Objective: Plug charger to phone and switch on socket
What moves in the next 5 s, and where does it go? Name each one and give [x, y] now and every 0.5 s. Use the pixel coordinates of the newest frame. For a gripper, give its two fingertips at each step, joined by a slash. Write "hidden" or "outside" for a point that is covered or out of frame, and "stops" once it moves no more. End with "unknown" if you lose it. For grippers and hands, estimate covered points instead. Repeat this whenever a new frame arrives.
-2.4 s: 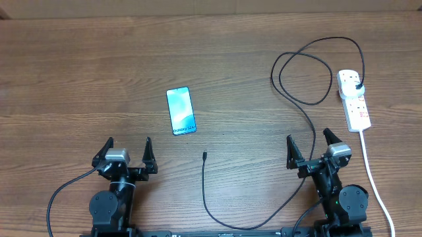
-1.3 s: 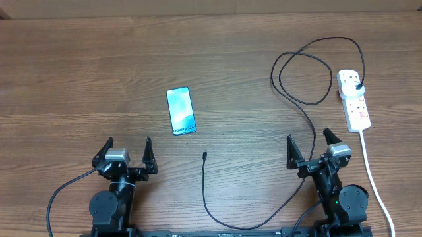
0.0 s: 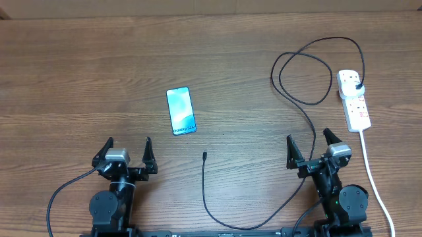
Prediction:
robot's left gripper: [114, 138]/[149, 139] [114, 138]/[149, 139] [114, 138]/[149, 139] [114, 138]/[149, 139] [114, 138]/[149, 139] [114, 138]/[149, 139] [111, 136]/[146, 136] [103, 134]/[145, 139] [111, 104]/[152, 111] [136, 100]/[168, 93] [167, 97]/[167, 97]

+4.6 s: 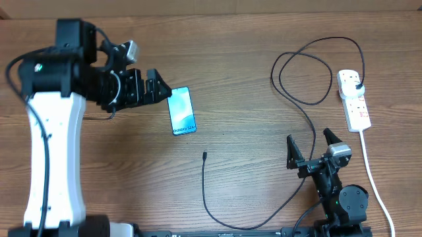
robot's left gripper: [142, 99]/[171, 91] [171, 99]/[171, 99] [159, 105]/[188, 99] [159, 102]/[191, 95] [166, 115]/[195, 110] [167, 118]/[196, 113] [173, 119]/[200, 116] [169, 117]/[197, 114] stops

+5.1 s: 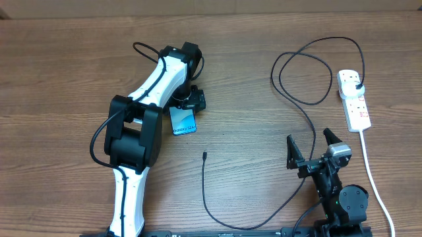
blue-screen smartphone: [181, 111] [183, 111] [185, 114] [187, 118] stops
robot's left gripper: [169, 114]/[196, 111] [171, 116]/[196, 113] [174, 118]/[196, 117] [176, 123]/[199, 123] [173, 124]/[202, 123] [174, 118]/[203, 117] [174, 120]/[203, 119] [175, 120]/[200, 120] stops

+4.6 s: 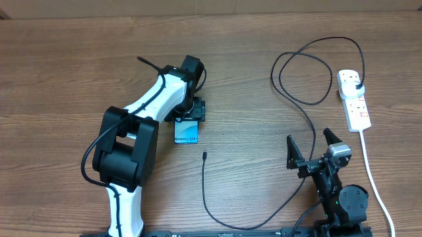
blue-screen smartphone: [187, 120] [187, 120] [187, 120] [187, 120] [187, 120] [187, 120] [187, 120] [187, 120] [188, 120] [193, 119] [199, 120]
robot's left gripper: [176, 120]/[198, 120] [176, 120]/[198, 120] [176, 120]/[198, 120] [176, 120]/[198, 120] [176, 120]/[198, 120] [176, 120]/[198, 120] [176, 120]/[198, 120] [176, 119]/[198, 119] [177, 119]/[199, 120] [182, 118]/[202, 118] [194, 122]/[211, 120]
robot's right gripper: [290, 137]/[324, 130] [290, 137]/[324, 130] [290, 137]/[324, 130] [290, 137]/[324, 130] [290, 137]/[324, 130] [290, 137]/[321, 131] [305, 138]/[337, 132] [305, 116]/[339, 119] [270, 120]/[295, 124] [252, 124]/[274, 132] [214, 131]/[234, 135]

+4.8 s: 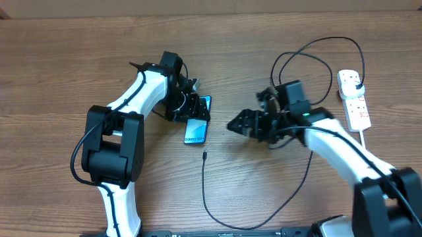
blue-screen smartphone: [198, 120] [200, 120] [203, 121] [205, 121] [206, 121] [206, 112] [203, 105] [201, 103] [199, 108] [194, 120] [194, 127]
robot's left gripper: [190, 120]/[208, 119] [195, 122]/[212, 121] [196, 122]/[213, 120] [197, 122]/[215, 120] [197, 122]/[218, 119] [199, 118]/[216, 114] [209, 99]/[210, 95] [209, 97]/[210, 96] [209, 100]/[209, 100] [201, 117]/[201, 117] [200, 123]/[200, 123]
robot's right gripper: [229, 127]/[249, 133] [200, 133]/[221, 139] [201, 129]/[212, 134] [202, 130]/[209, 132] [206, 131]/[208, 132] [207, 126]/[207, 126] [204, 116]/[204, 116] [203, 117]/[204, 117] [208, 114]/[214, 116] [234, 128]/[249, 136] [235, 120]/[256, 129]

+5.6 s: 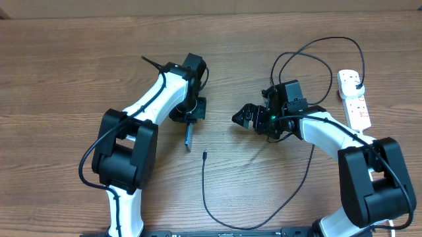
blue-screen smartphone: [191, 126] [191, 128] [191, 129] [189, 130] [189, 130] [189, 132] [192, 126] [196, 119] [200, 113] [206, 118] [191, 119]
robot's left gripper: [191, 121]/[192, 121] [191, 122]/[193, 122] [190, 123]/[193, 123] [187, 124]/[192, 125] [187, 125]/[192, 125] [187, 126]/[190, 126] [189, 126]/[189, 126] [197, 116]/[197, 116] [203, 106]/[204, 106] [209, 111]/[209, 111] [194, 112]/[194, 111]

